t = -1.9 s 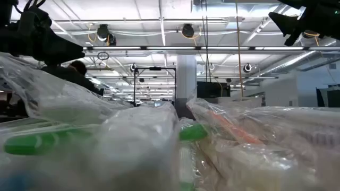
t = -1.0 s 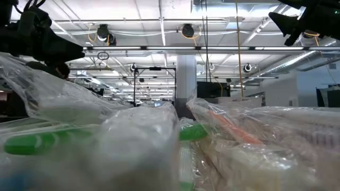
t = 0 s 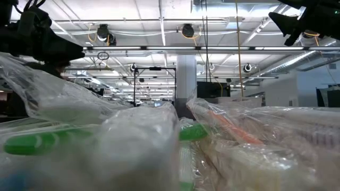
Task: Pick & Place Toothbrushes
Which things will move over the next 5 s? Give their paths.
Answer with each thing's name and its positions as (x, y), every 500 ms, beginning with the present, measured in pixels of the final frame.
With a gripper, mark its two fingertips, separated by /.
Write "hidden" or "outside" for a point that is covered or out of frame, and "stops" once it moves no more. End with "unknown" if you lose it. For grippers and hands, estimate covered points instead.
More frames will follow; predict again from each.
wrapped orange and white toothbrush: (300, 133) (300, 133) (300, 133) (300, 133) (300, 133) (300, 133) (300, 133) (301, 134) (303, 136) (304, 138) (306, 140)
robot's left gripper: (85, 55)/(83, 49) (85, 54)/(84, 50) (86, 45)/(84, 39) (87, 42)/(85, 33) (88, 47)/(87, 38) (89, 46)/(87, 36) (89, 47)/(87, 36) (89, 47)/(87, 37) stops
robot's right gripper: (271, 7)/(266, 22) (271, 7)/(266, 22) (272, 2)/(265, 19) (255, 21)/(247, 39) (264, 40)/(256, 57) (264, 74)/(260, 92) (264, 97)/(260, 115) (256, 106)/(254, 123) (255, 116)/(253, 132) (259, 123)/(257, 137) (260, 130)/(260, 131)

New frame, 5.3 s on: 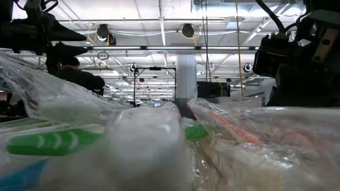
wrapped orange and white toothbrush: (308, 141) (282, 103) (242, 74) (202, 45) (185, 23) (186, 22) (185, 19) (183, 14) (188, 11) (189, 11) (188, 5)
robot's left gripper: (88, 50)/(87, 39) (88, 50)/(87, 38) (95, 44)/(92, 31) (116, 36)/(113, 22) (170, 18)/(169, 1) (185, 17)/outside (185, 17)/outside (184, 15)/(185, 5) (185, 9)/(185, 9) (184, 8)/(184, 8) (185, 4)/(185, 4)
robot's right gripper: (258, 126)/(258, 126) (245, 72)/(245, 72) (220, 41)/(220, 41) (199, 5)/(199, 5) outside outside outside outside outside outside/(199, 4) outside

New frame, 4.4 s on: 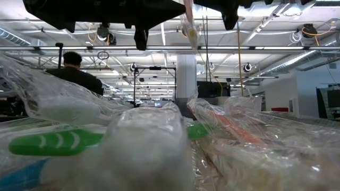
wrapped orange and white toothbrush: (189, 12) (188, 6) (187, 1) (187, 1) (186, 0) (186, 0) (186, 0) (186, 1) hidden hidden (217, 4)
robot's left gripper: (184, 8)/(184, 8) (185, 5)/(185, 5) outside (182, 0)/(182, 0) outside outside outside outside outside outside outside
robot's right gripper: outside/(196, 1) outside outside (192, 2)/outside (197, 8)/outside (189, 7)/outside (185, 8)/outside (186, 8)/(186, 6) outside outside (214, 7)/(214, 8)

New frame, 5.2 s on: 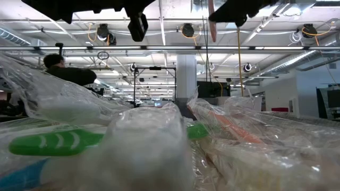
wrapped orange and white toothbrush: (211, 12) (208, 36) (221, 62) (227, 79) (229, 91) (229, 92) hidden hidden hidden hidden hidden
robot's left gripper: outside outside outside (179, 12)/(179, 7) (179, 13)/(179, 8) (179, 14)/(179, 10) (179, 15)/(179, 11) stops
robot's right gripper: (210, 21)/(210, 22) (210, 48)/(210, 49) (225, 71)/(226, 71) (232, 96)/(232, 96) (240, 101)/(241, 102) (239, 100)/(242, 102) (234, 95)/(238, 97) (224, 66)/(225, 72) (237, 49)/(233, 57) (252, 48)/(242, 55) (244, 107)/(231, 102)

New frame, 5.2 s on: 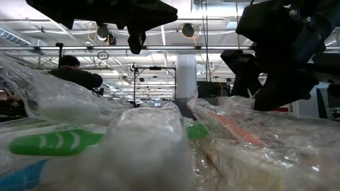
wrapped purple and white toothbrush: hidden hidden hidden (198, 47) (201, 56) (201, 57) (195, 16) (190, 10) (189, 7) (189, 7) (182, 11)
robot's left gripper: (177, 17)/(177, 13) (177, 17)/(177, 13) (176, 19)/(176, 14) (176, 20)/(176, 16) (176, 4)/outside (176, 14)/outside (175, 20)/outside (176, 4)/outside outside outside outside
robot's right gripper: (242, 118)/(230, 111) (229, 135)/(220, 127) (224, 130)/(223, 129) (218, 72)/(217, 72) (219, 68)/(218, 68) (214, 64)/(214, 64) (200, 21)/(200, 21) (195, 15)/(195, 15) (193, 12)/(193, 12) (194, 14)/(195, 17) (196, 20)/(198, 25)

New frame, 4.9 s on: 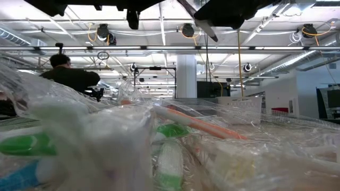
wrapped purple and white toothbrush: (188, 7) (158, 27) (134, 50) (132, 66) (129, 82) (128, 86) (127, 88) hidden hidden hidden hidden
robot's left gripper: outside (150, 10)/(150, 10) (134, 43)/(134, 43) (128, 62)/(128, 62) (129, 78)/(129, 78) (130, 87)/(130, 87) (129, 89)/(129, 89) (130, 91)/(130, 91) stops
robot's right gripper: (196, 18)/(197, 25) (196, 29)/(200, 30) (198, 39)/(201, 40) (209, 64)/(210, 63) (207, 65)/(209, 64) stops

